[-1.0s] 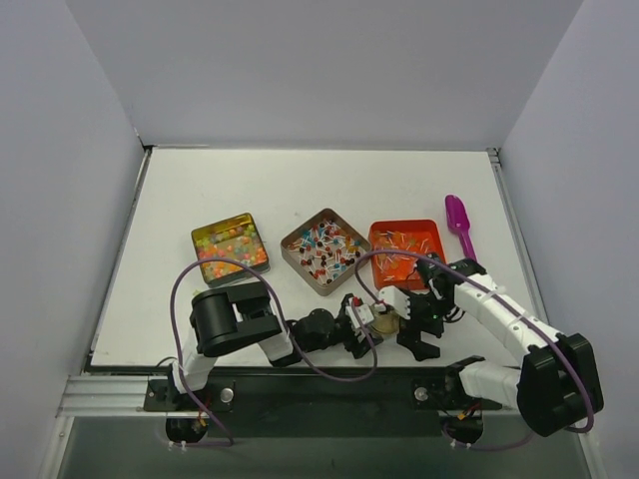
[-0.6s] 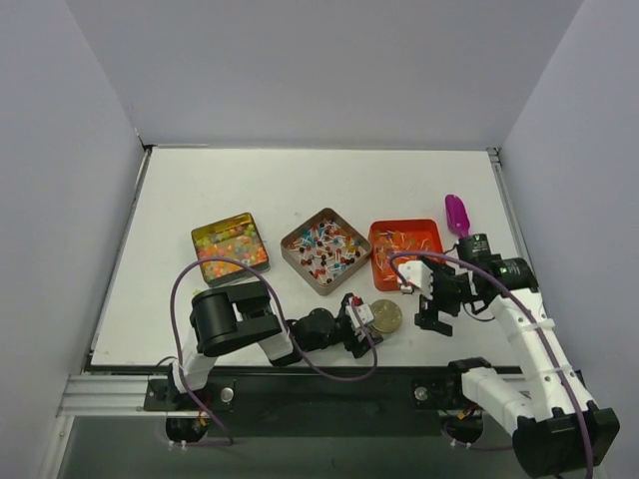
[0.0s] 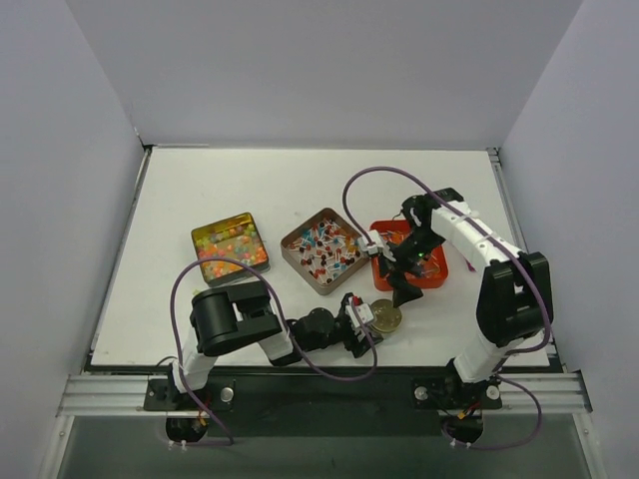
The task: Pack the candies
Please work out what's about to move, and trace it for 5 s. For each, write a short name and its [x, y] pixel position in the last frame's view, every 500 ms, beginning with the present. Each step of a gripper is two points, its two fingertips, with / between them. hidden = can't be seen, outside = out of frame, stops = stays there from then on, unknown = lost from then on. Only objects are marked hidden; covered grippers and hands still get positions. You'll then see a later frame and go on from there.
right gripper: [395, 306]/[421, 295] [395, 317]/[419, 302] [405, 329]/[430, 316] [416, 341]/[441, 330] [424, 338]/[450, 331] [403, 318]/[430, 308] [390, 321]/[416, 307] [394, 328]/[420, 315] [411, 341]/[437, 333] [412, 338]/[440, 330] [404, 327]/[431, 316]

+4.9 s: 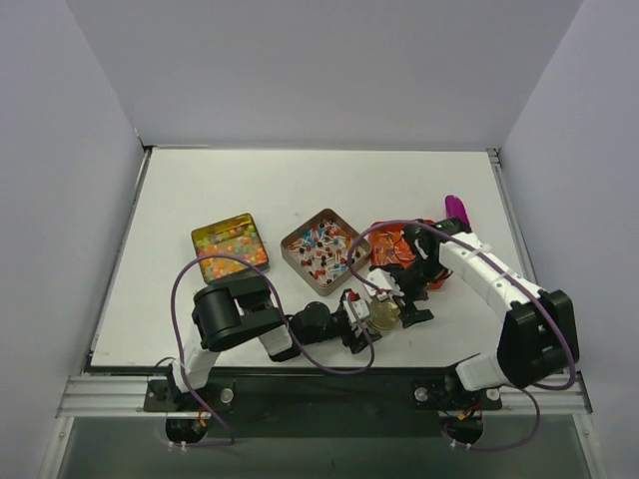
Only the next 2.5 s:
left gripper: [380, 335]/[371, 303] [381, 333]/[371, 302] [381, 332]/[370, 301] [377, 334]/[367, 303] [347, 337]/[343, 308] [299, 282]/[313, 258]
right gripper: [404, 327]/[432, 316] [401, 325]/[427, 312] [398, 325]/[422, 312] [394, 325]/[420, 316] [407, 289]/[430, 280] [454, 239]/[462, 198]

